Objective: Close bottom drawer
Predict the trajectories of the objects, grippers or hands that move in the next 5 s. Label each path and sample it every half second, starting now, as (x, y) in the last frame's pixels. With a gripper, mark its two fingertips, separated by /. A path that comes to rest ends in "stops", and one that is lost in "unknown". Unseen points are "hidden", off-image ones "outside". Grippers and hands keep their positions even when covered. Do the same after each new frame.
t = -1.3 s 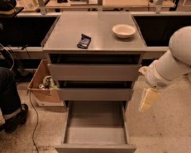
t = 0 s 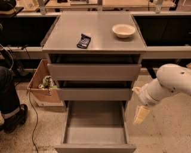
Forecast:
robot gripper: (132, 89)/(135, 124) (129, 98)/(132, 131) (125, 105)/(129, 137) (123, 109)/(128, 140) (123, 111)/(128, 142) (122, 114)/(127, 144) (122, 117)/(126, 147) (122, 120)/(127, 149) (122, 123)/(127, 152) (121, 125)/(125, 152) (121, 128)/(124, 152)

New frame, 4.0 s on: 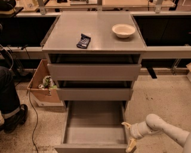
grey drawer: (95, 127) (95, 127) (95, 127) (95, 127) (95, 127) (95, 124) (95, 121) (95, 119) stops
robot gripper: (122, 123)/(127, 152) (121, 125)/(125, 152) (121, 128)/(124, 152) (120, 130)/(122, 152) (118, 131)/(118, 152) (116, 133)/(115, 147) (113, 135)/(113, 141) (112, 131)/(112, 137) (112, 131)/(111, 137) (111, 130)/(111, 138) (109, 127)/(110, 140)

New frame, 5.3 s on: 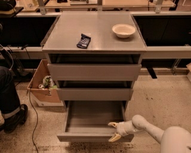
grey drawer: (95, 119) (95, 119) (95, 119) (95, 119) (95, 115) (95, 111) (95, 110) stops
robot gripper: (108, 124)/(109, 141) (107, 122)/(108, 140) (106, 120)/(107, 140) (105, 120)/(106, 139) (104, 122)/(105, 132) (104, 123)/(104, 125) (105, 123)/(105, 125) (107, 127)/(107, 129) (108, 130)/(108, 132) (108, 131)/(108, 133) (107, 129)/(107, 131)

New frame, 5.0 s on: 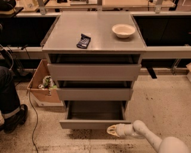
grey drawer: (95, 110) (95, 109) (95, 108) (95, 106) (95, 105) (95, 105) (95, 103) (95, 103) (95, 103) (96, 102) (96, 101)
robot gripper: (107, 129)/(107, 131) (107, 126)/(107, 128) (107, 123)/(106, 125) (105, 121)/(105, 122) (102, 120)/(101, 121) (99, 118)/(98, 120) (96, 116)/(95, 118) (95, 116)/(94, 118) (94, 115)/(93, 117) (93, 114)/(92, 116) (92, 113)/(91, 115)

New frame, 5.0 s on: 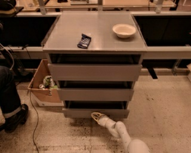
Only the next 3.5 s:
robot gripper: (92, 113)/(91, 115) (93, 112)/(92, 114) (89, 110)/(88, 111) (86, 108)/(85, 109) (89, 109)/(88, 110) (95, 113)/(94, 114) (107, 113)/(105, 114) (115, 112)/(114, 114)

